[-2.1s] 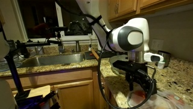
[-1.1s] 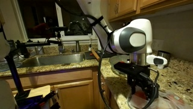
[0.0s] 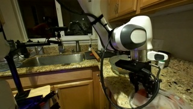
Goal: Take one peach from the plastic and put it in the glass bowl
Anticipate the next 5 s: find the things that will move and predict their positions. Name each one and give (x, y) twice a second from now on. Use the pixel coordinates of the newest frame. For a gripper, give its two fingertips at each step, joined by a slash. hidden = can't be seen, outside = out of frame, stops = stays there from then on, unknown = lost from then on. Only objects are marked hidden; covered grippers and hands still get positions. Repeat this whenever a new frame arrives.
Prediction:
orange peach: (142, 95) (144, 91) (147, 85) (147, 81) (147, 77) (147, 73) (146, 73) (144, 77) (139, 85) (136, 91) (135, 95)
translucent plastic bag: (158, 101) (158, 100) (158, 99) (158, 97) (157, 96) (156, 95) (156, 95) (155, 96) (154, 98) (154, 100) (154, 101)
gripper: (148, 100)/(138, 93) (150, 94)/(139, 88) (152, 87)/(140, 83) (152, 83)/(140, 80) (151, 79)/(139, 77) (150, 73)/(139, 72) (150, 72)/(138, 72) (147, 78)/(136, 76) (142, 87)/(132, 83) (139, 93)/(130, 88) (141, 95)/(129, 88)

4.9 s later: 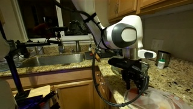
gripper: (139, 96)/(129, 89) (144, 94)/(129, 86) (146, 96)/(130, 87) (147, 99)/(131, 89) (150, 96)/(134, 88) (149, 90)/(133, 83) (147, 90)/(132, 83) (146, 92)/(130, 85) (145, 94)/(130, 87) stops

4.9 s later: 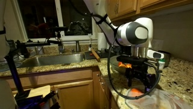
orange peach: (136, 96) (136, 96) (136, 96) (137, 96) (137, 95) (138, 94) (140, 91) (142, 85) (145, 79) (144, 72) (143, 64)
gripper: (146, 95)/(130, 87) (145, 96)/(130, 88) (145, 97)/(130, 89) (142, 98)/(132, 92) (142, 97)/(133, 92) (143, 95)/(134, 90) (144, 91)/(134, 87) (146, 86)/(136, 82) (148, 79)/(138, 76) (147, 72)/(137, 70) (147, 63)/(137, 63)

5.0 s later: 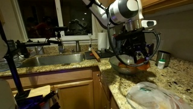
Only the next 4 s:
orange peach: (143, 64) (138, 60) (135, 56) (132, 54) (132, 55) (130, 59) (129, 61) (128, 62) (127, 63)
gripper: (147, 63)/(137, 63) (142, 59)/(133, 59) (138, 56)/(130, 56) (136, 53)/(128, 54) (136, 55)/(128, 55) (134, 60)/(126, 59) (134, 60)/(126, 59) (137, 59)/(125, 57) (137, 59)/(126, 57)

